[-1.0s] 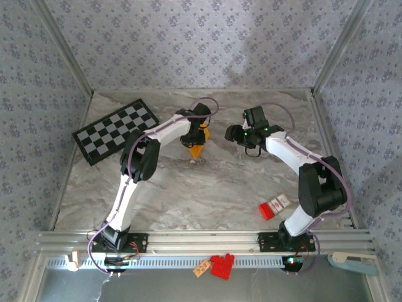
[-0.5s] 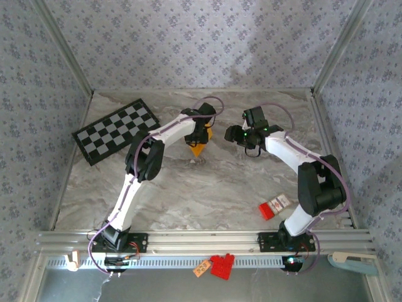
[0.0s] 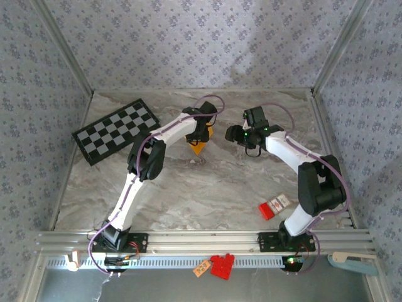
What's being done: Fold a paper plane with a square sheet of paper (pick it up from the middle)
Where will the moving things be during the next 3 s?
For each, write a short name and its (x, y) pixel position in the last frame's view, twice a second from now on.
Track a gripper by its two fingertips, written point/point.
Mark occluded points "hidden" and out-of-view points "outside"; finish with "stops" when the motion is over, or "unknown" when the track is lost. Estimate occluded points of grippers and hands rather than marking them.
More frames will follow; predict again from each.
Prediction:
robot's left gripper: (192, 140)/(200, 140) (192, 139)/(201, 139) (191, 128)/(202, 127) (147, 119)/(171, 114) (103, 150)/(126, 140) (105, 154)/(127, 148) (113, 151)/(134, 149)
robot's right gripper: (229, 136)/(240, 141) (229, 136)/(240, 141) (229, 134)/(242, 138) (241, 111)/(264, 113) (275, 140)/(298, 145) (276, 142)/(298, 146) (269, 147)/(290, 149)

